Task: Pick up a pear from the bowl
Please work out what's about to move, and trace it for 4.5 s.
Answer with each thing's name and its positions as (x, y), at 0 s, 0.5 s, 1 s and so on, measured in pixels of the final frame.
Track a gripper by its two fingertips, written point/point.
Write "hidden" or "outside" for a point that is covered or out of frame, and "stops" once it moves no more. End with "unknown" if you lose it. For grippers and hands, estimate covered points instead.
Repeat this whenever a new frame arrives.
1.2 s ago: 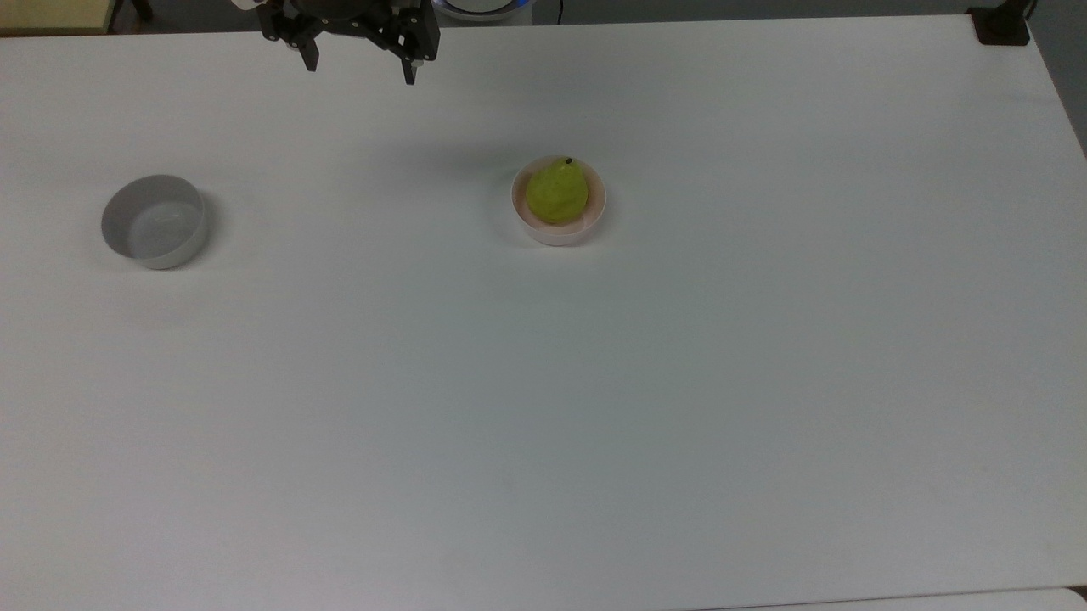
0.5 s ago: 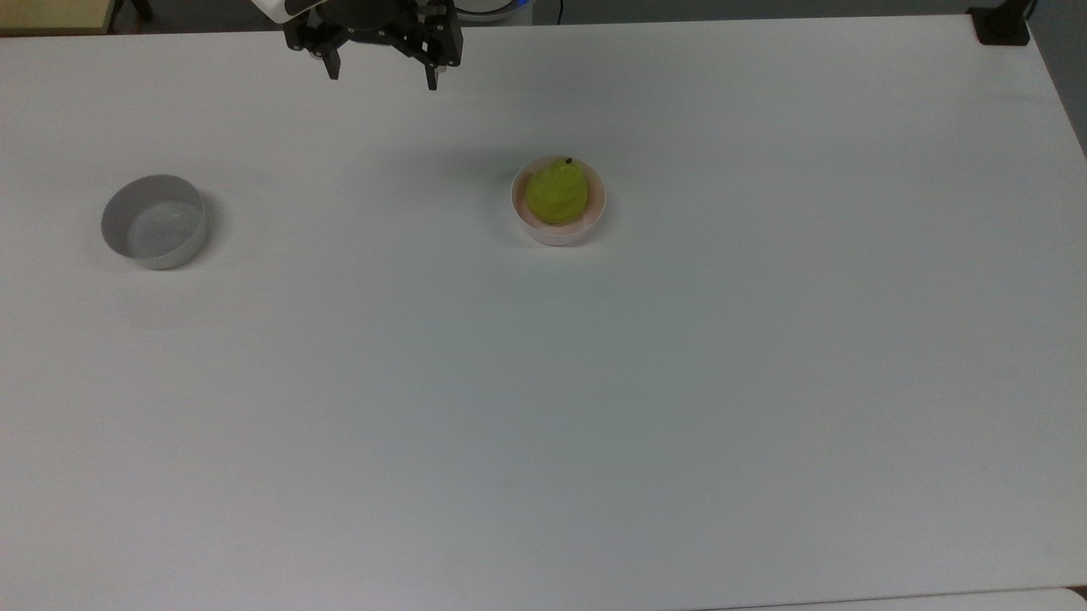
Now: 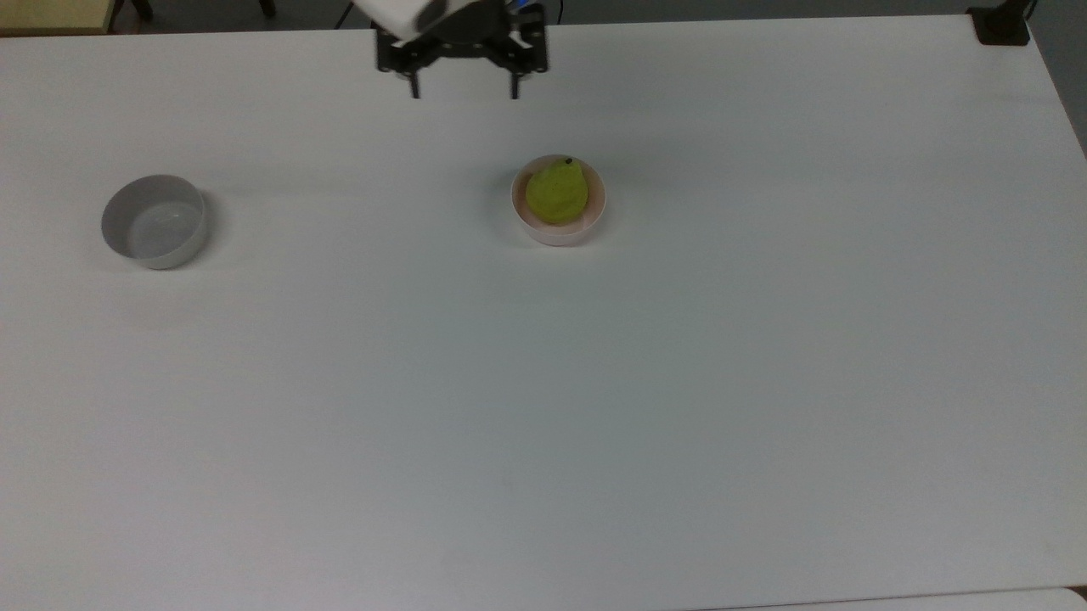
green pear: (557, 192) (557, 192) (557, 192) (557, 192) (556, 192) (555, 192) (556, 184) (551, 156) (452, 182) (385, 239)
gripper: (424, 90)/(512, 90) (507, 104)/(590, 93) (519, 167)/(589, 145) (532, 200)/(595, 175) (530, 205)/(585, 180) (533, 203)/(579, 182) (535, 202)/(581, 181) (534, 156)/(585, 135) (426, 174)/(486, 163) (337, 245)/(396, 241)

